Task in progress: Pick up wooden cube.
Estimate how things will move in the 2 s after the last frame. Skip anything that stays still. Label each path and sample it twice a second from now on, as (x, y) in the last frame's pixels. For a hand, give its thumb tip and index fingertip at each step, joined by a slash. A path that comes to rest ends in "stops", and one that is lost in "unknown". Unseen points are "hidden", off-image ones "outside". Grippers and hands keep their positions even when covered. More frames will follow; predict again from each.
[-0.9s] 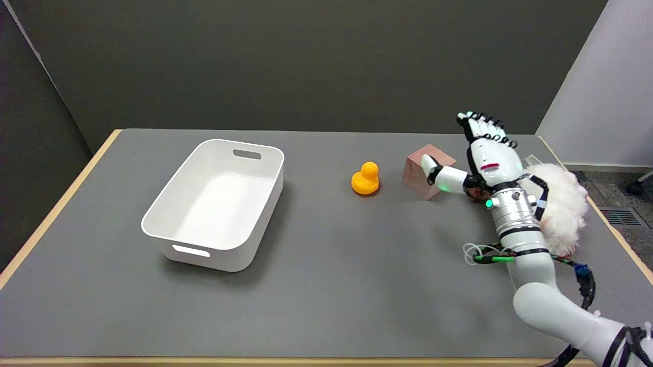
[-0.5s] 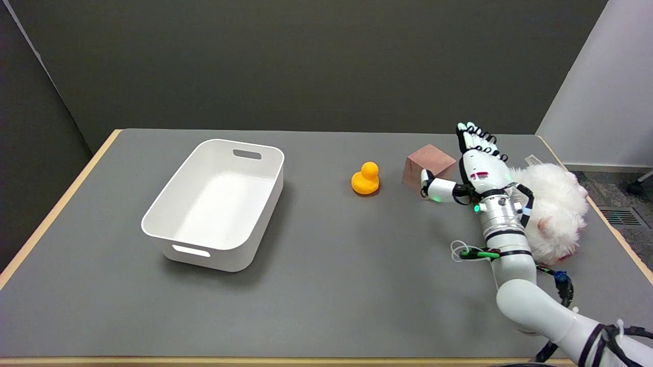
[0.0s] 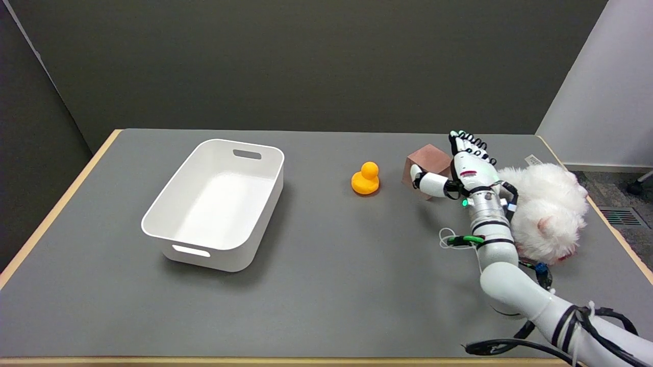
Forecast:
brown wooden cube: (428, 171) (428, 171) (425, 173) (419, 176) (414, 177)
white robot hand: (414, 167)/(452, 134) (407, 166)/(444, 136) (409, 171)/(435, 142) (400, 180)/(428, 147) (393, 186)/(423, 150)

